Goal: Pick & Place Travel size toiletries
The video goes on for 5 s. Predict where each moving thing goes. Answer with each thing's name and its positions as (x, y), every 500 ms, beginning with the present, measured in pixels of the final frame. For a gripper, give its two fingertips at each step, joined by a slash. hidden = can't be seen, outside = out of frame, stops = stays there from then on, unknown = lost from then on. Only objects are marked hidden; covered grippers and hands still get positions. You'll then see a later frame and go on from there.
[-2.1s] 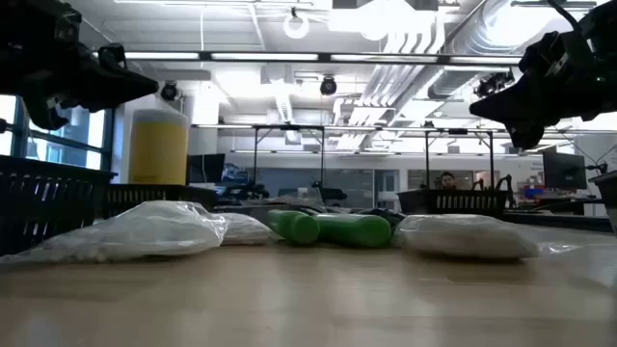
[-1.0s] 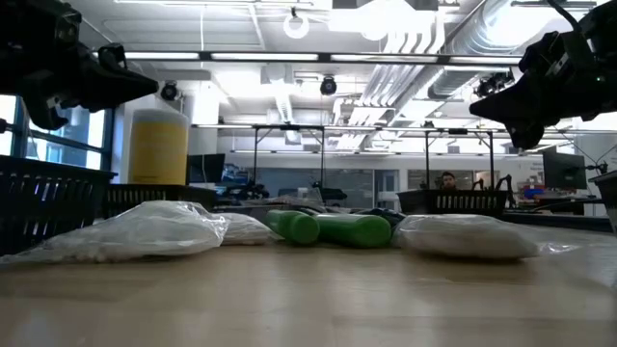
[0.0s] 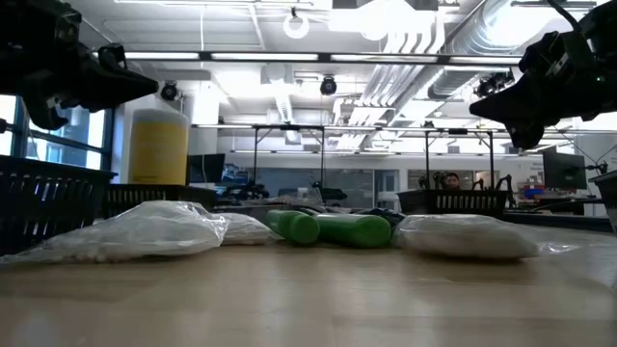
robot's left gripper: (155, 92)/(155, 93) (155, 92)/(155, 93) (153, 91)/(152, 91) (153, 91)/(152, 90) (155, 89)/(155, 89) (158, 88)/(158, 88) (169, 101)/(169, 101) (188, 92)/(188, 92) (194, 89)/(194, 89) stops
robot's right gripper: (471, 113)/(471, 113) (471, 113)/(471, 113) (471, 107)/(471, 107) (471, 98)/(471, 98) (472, 61)/(472, 61) (465, 93)/(465, 93) (443, 94)/(443, 94) (420, 97)/(420, 97) (431, 105)/(431, 105) (409, 98)/(409, 98) (363, 105)/(363, 106)

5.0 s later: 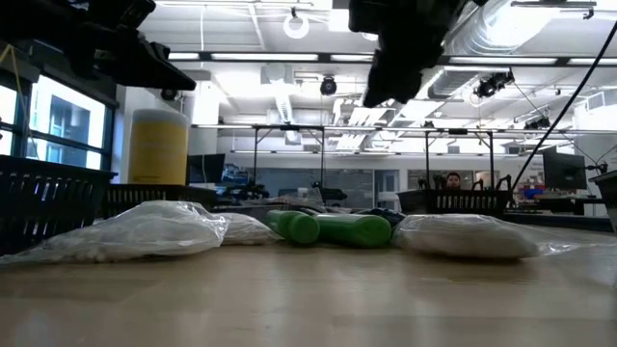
dark toiletry tube: hidden hidden hidden hidden hidden hidden hidden hidden hidden (398, 178) (386, 117)
robot's right gripper: (363, 105)/(363, 106) (351, 101)/(351, 101) (343, 95)/(343, 99) (338, 91)/(335, 107) (371, 172)/(352, 181) (390, 206)/(367, 211) (381, 232)/(359, 233) (386, 235)/(368, 236) (382, 235)/(370, 236) (361, 178)/(353, 180) (345, 92)/(346, 95)

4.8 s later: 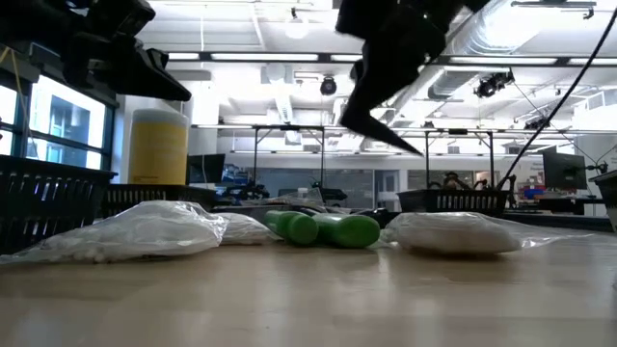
dark toiletry tube: (384, 134) (390, 93) (410, 122) (429, 152) (444, 175) hidden hidden hidden hidden hidden hidden
robot's right gripper: (344, 118)/(342, 121) (359, 79)/(363, 83) (392, 98)/(397, 100) (396, 140)/(402, 141) (407, 173)/(416, 174) (409, 180)/(421, 181) (390, 131)/(396, 135) (367, 85)/(369, 88) (362, 61)/(364, 65) (365, 39)/(366, 42) (372, 31)/(372, 31)

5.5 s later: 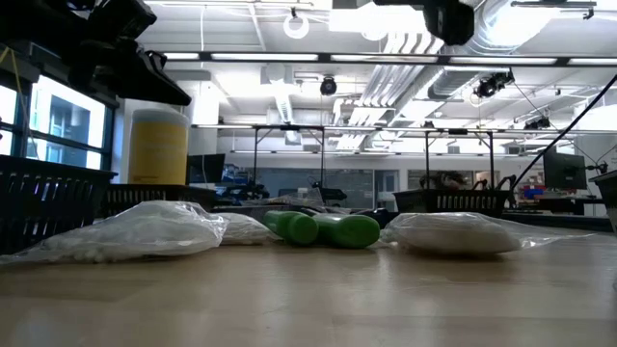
robot's left gripper: (189, 103)/(189, 103) (188, 104)/(188, 104) (188, 104)/(188, 104) (188, 104)/(188, 104) (188, 104)/(188, 104) (188, 104)/(188, 104) (188, 104)/(188, 104) (187, 107)/(187, 107) (182, 114)/(182, 114) stops
robot's right gripper: (373, 1)/(373, 2) (379, 43)/(379, 43) (384, 79)/(384, 79) (378, 27)/(378, 27) (407, 100)/(407, 100) (394, 120)/(394, 120) (394, 116)/(404, 139) (446, 172)/(435, 193) (454, 223)/(438, 224) (509, 197)/(472, 214) (559, 203)/(509, 224)

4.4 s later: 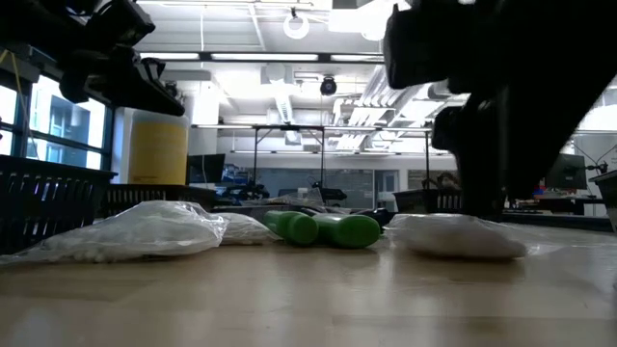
white item in clear bag: (461, 236) (461, 236) (447, 238) (403, 236) (393, 235) stops
green bottle with white label: (343, 230) (343, 230) (342, 230) (330, 229) stops
robot's right gripper: (510, 200)/(473, 220) (562, 205)/(512, 224) (473, 205)/(449, 227) (356, 191)/(366, 218) (378, 111)/(380, 157) (436, 121)/(432, 163) (431, 130)/(432, 164) (462, 152)/(457, 173) (439, 146)/(444, 170) (425, 154)/(443, 175) (443, 184)/(472, 202)

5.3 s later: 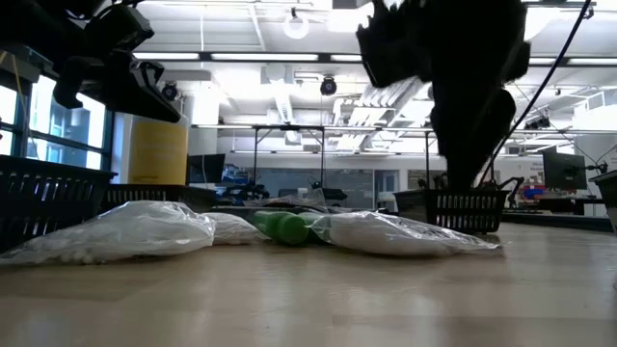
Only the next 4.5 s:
robot's right gripper: (443, 158)/(453, 193) (372, 36)/(404, 126) (307, 28)/(354, 104) (263, 29)/(318, 124) outside/(269, 75) outside/(267, 86) (297, 124)/(344, 163) (344, 147)/(389, 178) (278, 106)/(317, 149) (263, 85)/(304, 139)

